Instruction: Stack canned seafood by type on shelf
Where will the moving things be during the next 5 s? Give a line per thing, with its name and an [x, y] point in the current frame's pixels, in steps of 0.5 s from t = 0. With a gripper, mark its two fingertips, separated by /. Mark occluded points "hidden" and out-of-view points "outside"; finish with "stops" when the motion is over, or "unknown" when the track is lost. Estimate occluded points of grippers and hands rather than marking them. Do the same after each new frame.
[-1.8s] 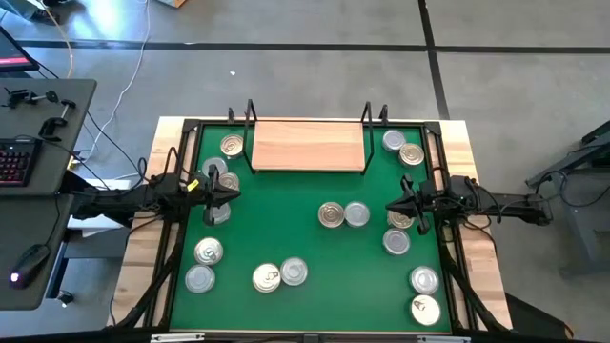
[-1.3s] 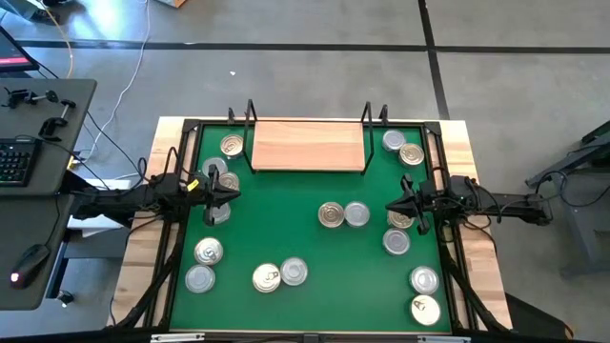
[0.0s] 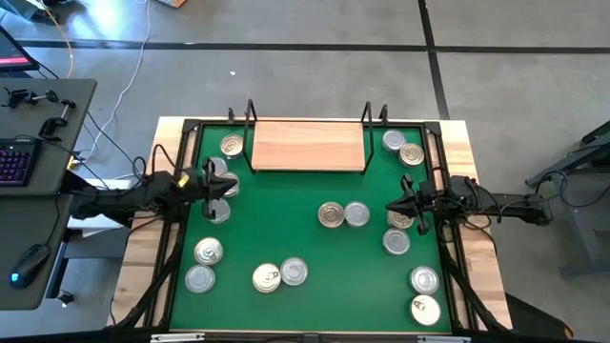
gold-topped seafood can: [331, 214] [331, 214] [331, 214] [331, 214] [331, 214] [329, 214] [326, 214] [316, 212] [317, 202] stops
robot's left gripper: [238, 182]/[238, 182] [259, 184]/[259, 184] [295, 188]/[297, 198] [325, 208]/[325, 218] [325, 216]/[325, 216] [319, 218]/[319, 218] [315, 219]/[315, 219] [305, 226]/[305, 226] [294, 216]/[294, 216] [317, 188]/[321, 201] [318, 180]/[330, 194]

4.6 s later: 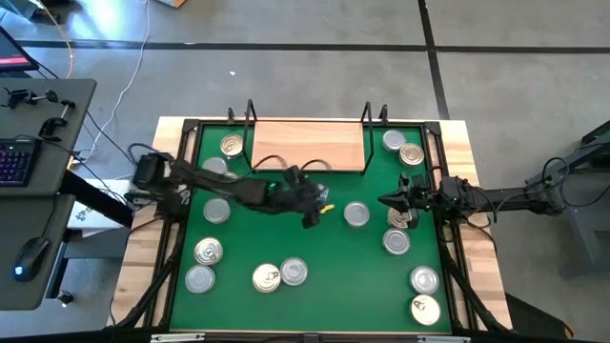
robot's left gripper: [315, 182]/[322, 198] [315, 180]/[328, 194] [305, 190]/[317, 204] [307, 199]/[313, 207] [291, 184]/[295, 193] [271, 143]/[275, 151] [267, 137]/[272, 145] [267, 132]/[273, 142] [270, 140]/[277, 150] [267, 135]/[274, 146] [268, 130]/[274, 141]

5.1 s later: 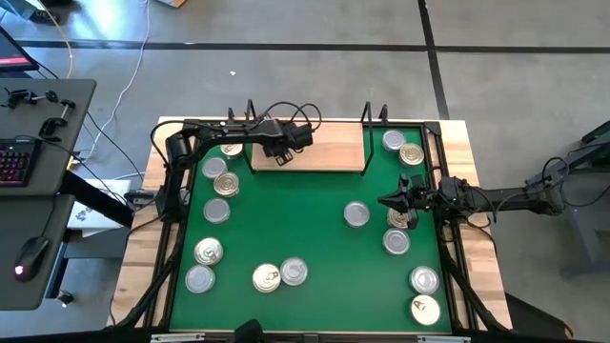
silver seafood can: [356, 214] [356, 214] [356, 214] [354, 214] [348, 213] [343, 213] [336, 212] [329, 210] [321, 210] [314, 210] [307, 211]
robot's left gripper: [267, 128]/[274, 140] [267, 127]/[273, 138] [280, 136]/[289, 148] [302, 183]/[307, 198] [301, 185]/[307, 200] [297, 192]/[303, 207] [299, 196]/[305, 211] [300, 196]/[306, 211] [306, 195]/[310, 208] [313, 198]/[315, 206] [294, 192]/[298, 200]
robot's right gripper: [378, 199]/[378, 199] [378, 196]/[378, 196] [377, 197]/[377, 197] [370, 206]/[370, 205] [350, 213]/[351, 212] [310, 209]/[310, 208] [351, 216]/[351, 215] [330, 221]/[330, 221] [338, 216]/[338, 215] [344, 210]/[345, 208] [317, 228]/[318, 221]

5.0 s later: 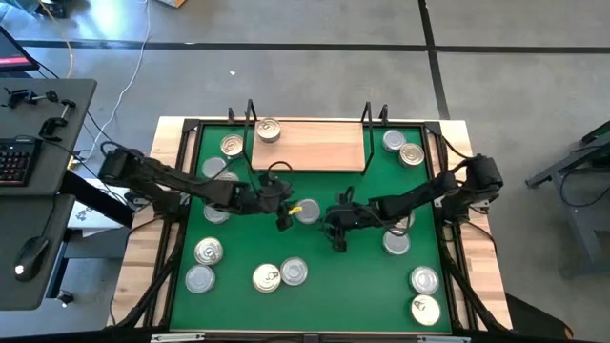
silver seafood can: [307, 211] [307, 211] [307, 217] [309, 224] [317, 226] [317, 225] [317, 224] [313, 225] [305, 227] stops
robot's left gripper: [294, 192]/[298, 200] [288, 192]/[292, 199] [289, 192]/[292, 199] [289, 192]/[292, 199] [289, 193]/[293, 200] [290, 196]/[294, 203] [305, 212]/[306, 220] [308, 215]/[308, 217] [301, 215]/[301, 215] [298, 221]/[298, 221] [294, 215]/[294, 215]
robot's right gripper: [317, 228]/[318, 221] [316, 208]/[317, 208] [319, 219]/[319, 219] [323, 225]/[323, 225] [328, 231]/[328, 231] [331, 231]/[331, 231] [327, 229]/[330, 221] [331, 231]/[334, 222] [334, 227]/[337, 217] stops

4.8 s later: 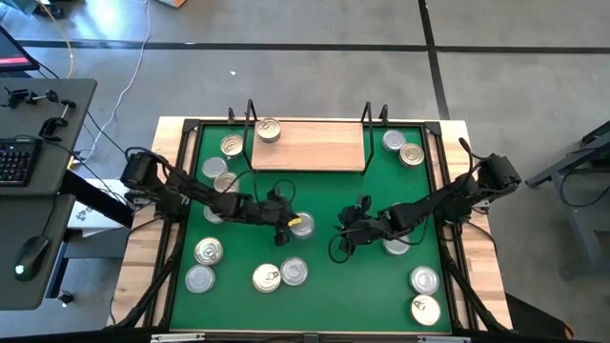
silver seafood can: [302, 225] [300, 223] [298, 222] [298, 222] [297, 222] [296, 222] [295, 221] [288, 219] [285, 219] [287, 218] [291, 217]
robot's left gripper: [297, 218]/[297, 218] [295, 216]/[295, 216] [292, 214]/[292, 214] [289, 215]/[289, 215] [285, 215]/[285, 215] [284, 216]/[284, 216] [284, 216]/[284, 216] [283, 212]/[283, 212] [273, 211]/[273, 211] [276, 216]/[276, 216] [284, 213]/[284, 213]
robot's right gripper: [333, 226]/[337, 217] [332, 226]/[336, 217] [332, 226]/[336, 217] [332, 226]/[336, 217] [332, 226]/[336, 217] [327, 228]/[330, 218] [306, 231]/[307, 213] [292, 229]/[292, 211] [294, 228]/[294, 211] [294, 228]/[295, 211] [298, 223]/[299, 206]

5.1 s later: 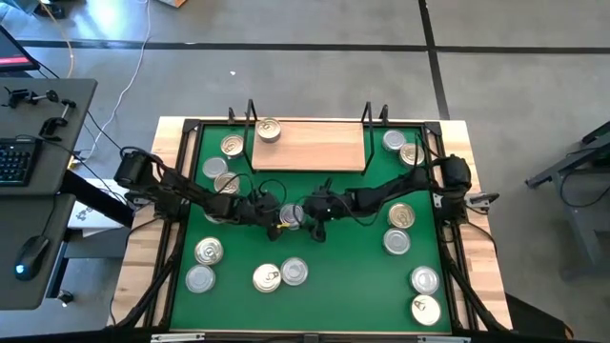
silver seafood can: [292, 216] [294, 214] [292, 213] [298, 209] [302, 207] [301, 206] [300, 204] hidden hidden hidden hidden
robot's left gripper: [284, 213]/[284, 213] [283, 214]/[283, 214] [279, 214]/[279, 214] [285, 219]/[285, 219] [284, 220]/[284, 220] [284, 219]/[284, 219] [271, 209]/[271, 209] [265, 202]/[265, 202] [267, 201]/[267, 201] stops
robot's right gripper: [297, 223]/[300, 205] [298, 222]/[300, 205] [286, 216]/[290, 199] [284, 216]/[288, 199] [306, 214]/[303, 195] [297, 214]/[292, 196] [298, 206]/[297, 198] [321, 148]/[323, 141] [326, 137]/[328, 130] [325, 148]/[327, 135] [328, 134]/[332, 128]

